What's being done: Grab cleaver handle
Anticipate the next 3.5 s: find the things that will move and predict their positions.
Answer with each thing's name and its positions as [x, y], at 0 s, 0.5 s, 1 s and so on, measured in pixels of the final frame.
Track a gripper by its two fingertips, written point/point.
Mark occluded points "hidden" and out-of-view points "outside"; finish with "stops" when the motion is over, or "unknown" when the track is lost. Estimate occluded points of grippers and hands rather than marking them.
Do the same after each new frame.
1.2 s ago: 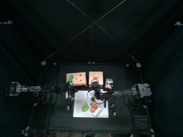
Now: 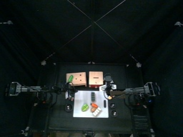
right gripper: [104, 89]/[112, 88] [106, 87]/[113, 87] [107, 85]/[112, 85] [108, 85]/[110, 85] [109, 85]/[110, 85] [109, 85]/[111, 85] stops

